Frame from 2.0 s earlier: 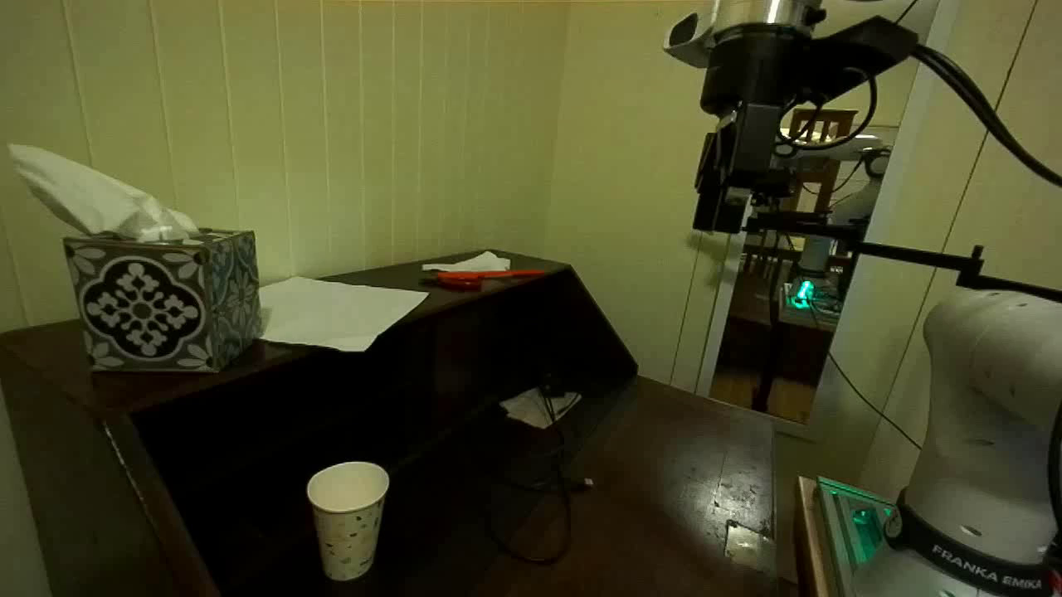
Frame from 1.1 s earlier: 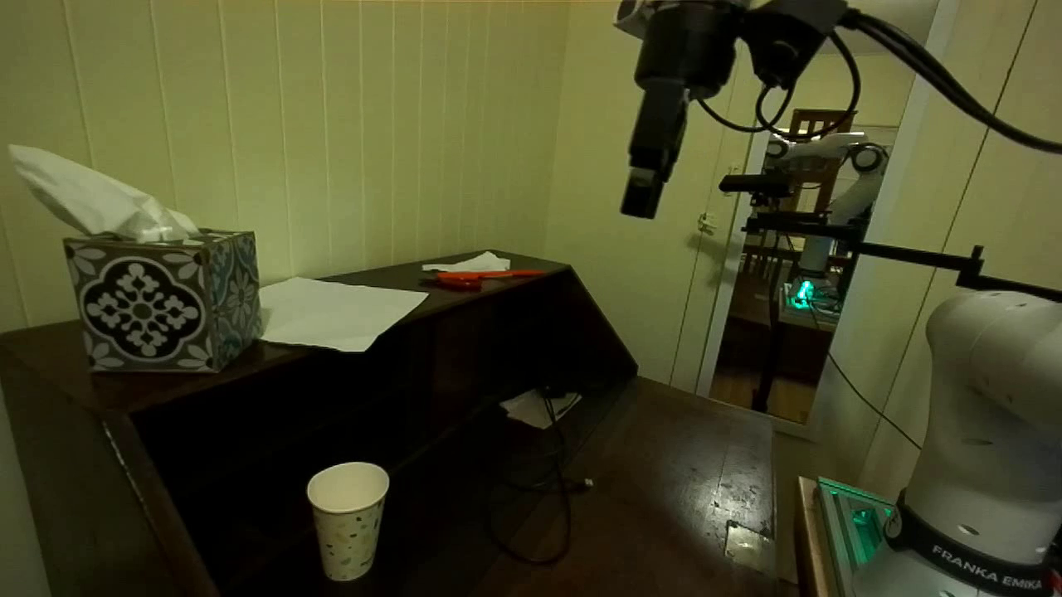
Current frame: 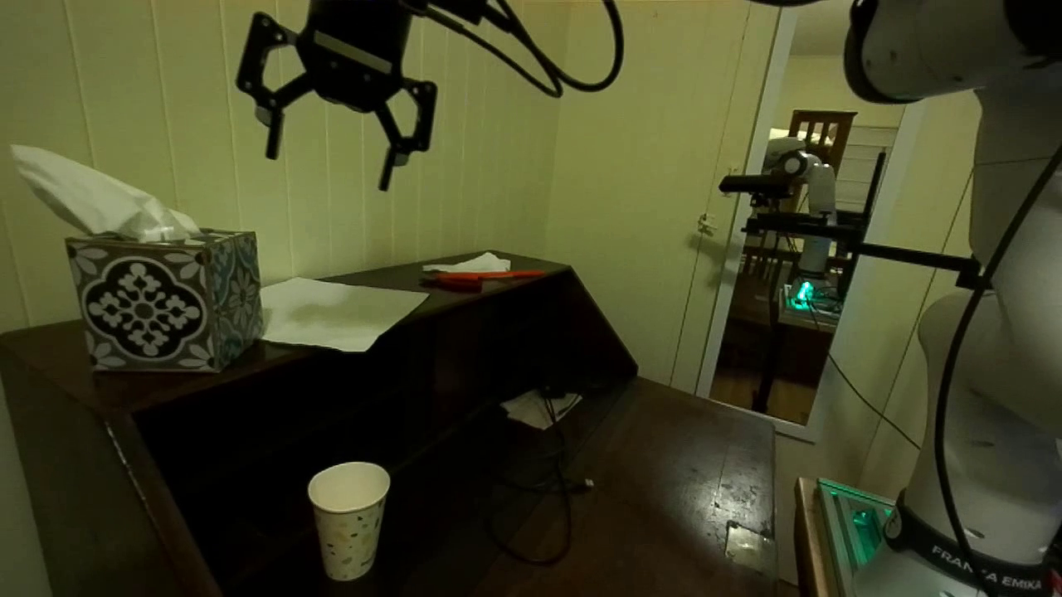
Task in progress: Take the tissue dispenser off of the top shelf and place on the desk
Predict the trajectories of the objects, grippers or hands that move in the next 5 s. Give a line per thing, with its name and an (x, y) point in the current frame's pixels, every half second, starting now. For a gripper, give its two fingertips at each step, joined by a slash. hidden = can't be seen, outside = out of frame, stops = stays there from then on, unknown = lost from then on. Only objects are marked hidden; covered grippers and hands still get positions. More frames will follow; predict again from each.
patterned tissue box: (161, 292) (161, 292) (161, 292) (161, 292) (161, 292) (161, 292) (171, 293) (185, 289) (183, 291) (201, 222) (269, 174)
gripper: (383, 188)/(281, 159) (354, 180)/(247, 145) (306, 201)/(200, 164) (275, 225)/(177, 193) (267, 239)/(183, 213) (270, 249)/(197, 229) (266, 269)/(201, 257) (270, 269)/(241, 265) (271, 283)/(242, 280) (281, 220)/(276, 219) (341, 169)/(337, 168)

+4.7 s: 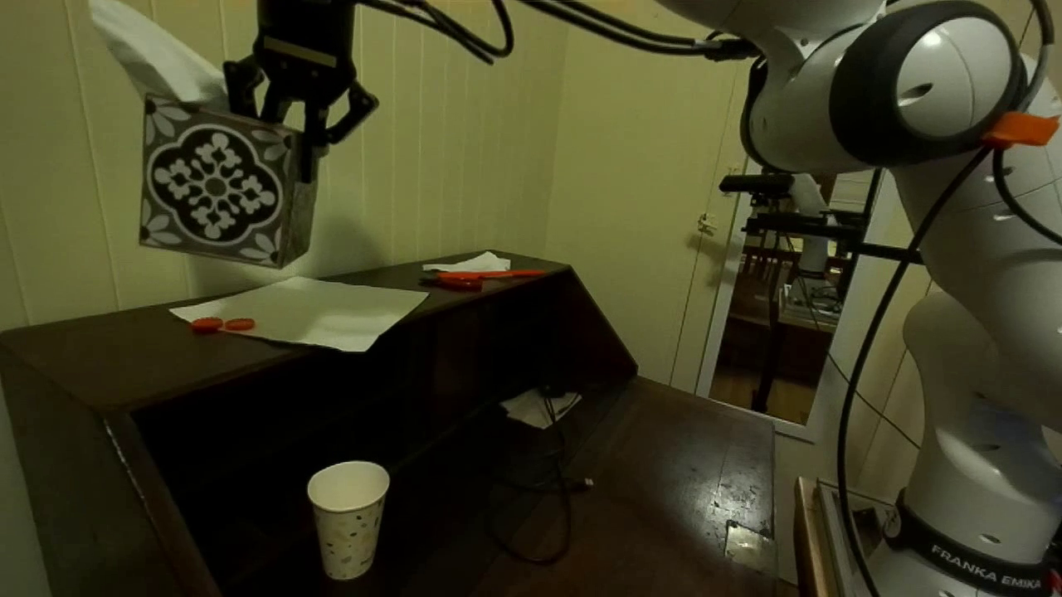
patterned tissue box: (224, 174) (308, 174) (357, 206) (403, 240) (450, 274) (521, 319) (565, 362) (575, 365) (621, 381) (647, 398) (657, 410)
gripper: (308, 180)/(304, 179) (373, 176)/(369, 175) (395, 190)/(392, 190) (418, 213)/(414, 213) (488, 270)/(486, 270) (553, 308)/(551, 308) (598, 355)/(596, 355) (596, 354)/(594, 353) (634, 369)/(633, 368) (674, 393)/(672, 392) (677, 389)/(660, 383)

